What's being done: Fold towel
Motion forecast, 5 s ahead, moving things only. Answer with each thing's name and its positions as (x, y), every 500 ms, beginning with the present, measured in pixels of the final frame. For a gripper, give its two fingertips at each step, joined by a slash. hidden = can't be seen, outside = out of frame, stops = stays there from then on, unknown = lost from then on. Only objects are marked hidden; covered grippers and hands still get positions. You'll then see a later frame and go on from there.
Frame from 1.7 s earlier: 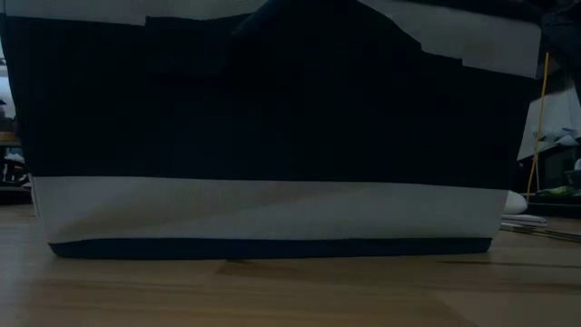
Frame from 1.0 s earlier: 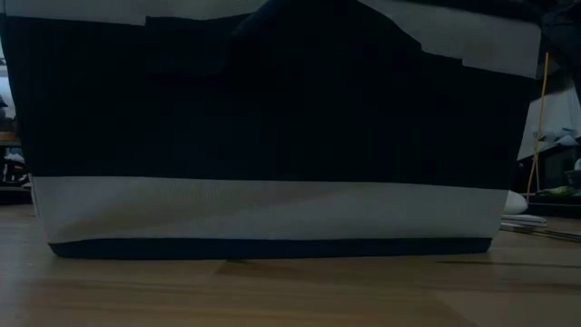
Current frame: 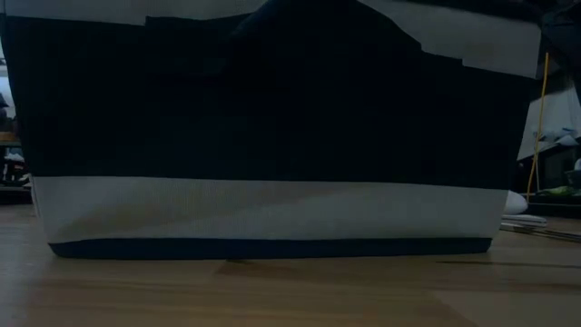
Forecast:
navy and white striped fabric basket: (273, 123) (273, 123) (273, 123) (273, 123) (273, 123) (320, 124) stops
left gripper: outside outside outside outside (23, 163)/(45, 163) outside outside outside (73, 198)/(85, 198) outside outside

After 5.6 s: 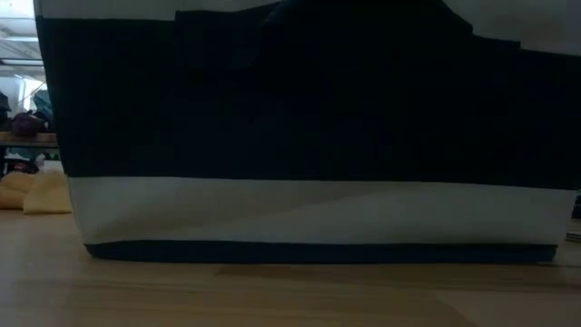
navy and white striped fabric basket: (322, 122) (322, 122) (323, 122) (323, 122) (323, 122) (323, 122) (323, 122) (323, 122) (323, 122) (320, 143) (282, 159)
left gripper: outside (66, 170)/(78, 170) (71, 159)/(82, 159) outside outside outside outside outside outside (98, 82)/(152, 90) (104, 86)/(154, 99)
right gripper: outside outside outside outside outside outside outside outside outside (300, 107)/(310, 107) (291, 129)/(300, 129)

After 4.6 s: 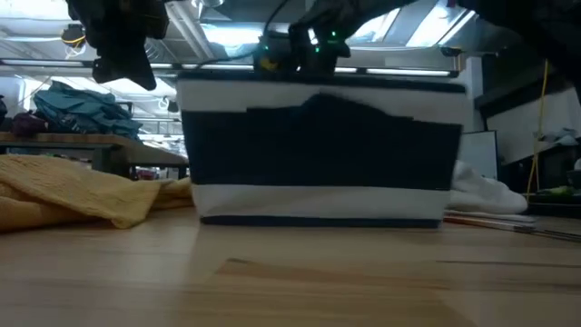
navy and white striped fabric basket: (320, 148) (272, 162) (269, 162) stops
yellow towel: (69, 193) (69, 193) (69, 193) (69, 193) (69, 193) (64, 196) (56, 199) (50, 202) stops
left gripper: (98, 82)/(152, 90) (105, 87)/(154, 102) (72, 103)/(99, 108) (45, 119)/(54, 116) (44, 136)/(54, 135) outside outside outside outside outside outside
right gripper: (300, 107)/(310, 107) (289, 134)/(298, 134) (255, 109)/(263, 108) (227, 89)/(235, 87) (219, 92)/(229, 92) outside outside outside outside outside outside

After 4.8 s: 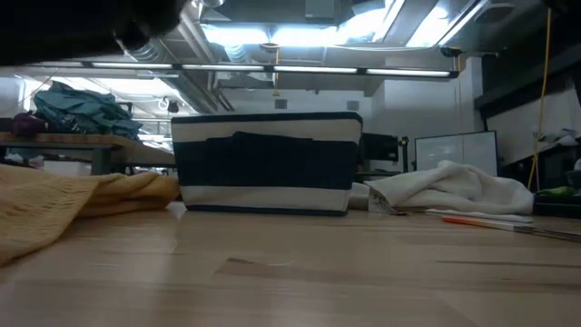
yellow towel: (50, 202) (52, 204) (54, 206) (54, 207) (54, 204) (53, 186) (55, 192) (56, 200) (56, 199) (56, 195) (53, 189)
right gripper: outside outside (0, 195)/(0, 145) (2, 219)/(14, 193) (5, 250)/(32, 257) outside outside outside outside outside outside

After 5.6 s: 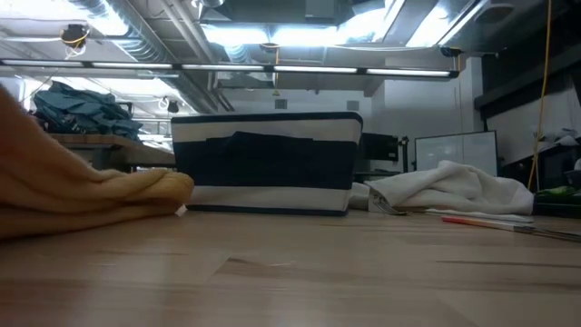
yellow towel: (50, 182) (58, 158) (71, 172) (82, 182) (85, 181) (85, 181) (87, 183) (87, 183) (86, 186) (82, 188) (56, 187)
left gripper: outside outside (13, 145)/(24, 143) (31, 149)/(43, 146) (51, 127)/(77, 115) outside outside outside outside outside outside
right gripper: outside outside (102, 136)/(111, 139) (111, 144)/(121, 147) (110, 124)/(121, 126) (74, 95)/(94, 96) (21, 74)/(56, 75) (0, 134)/(16, 103) (0, 209)/(0, 160) (0, 229)/(0, 201) (5, 169)/(15, 161)

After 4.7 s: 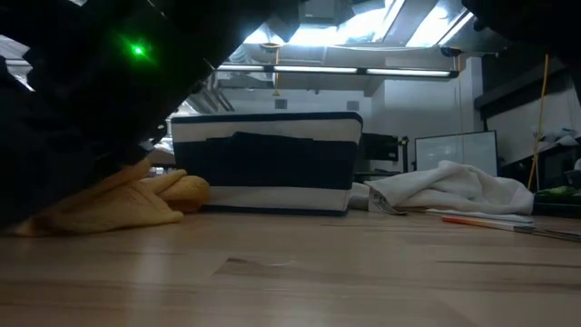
yellow towel: (79, 188) (41, 186) (0, 189) (0, 170) (0, 193) hidden (7, 110) (0, 145) stops
right gripper: (0, 230)/(0, 213) (9, 129)/(25, 125) outside outside outside outside outside (12, 73)/(3, 60) (9, 74)/(0, 56) outside outside

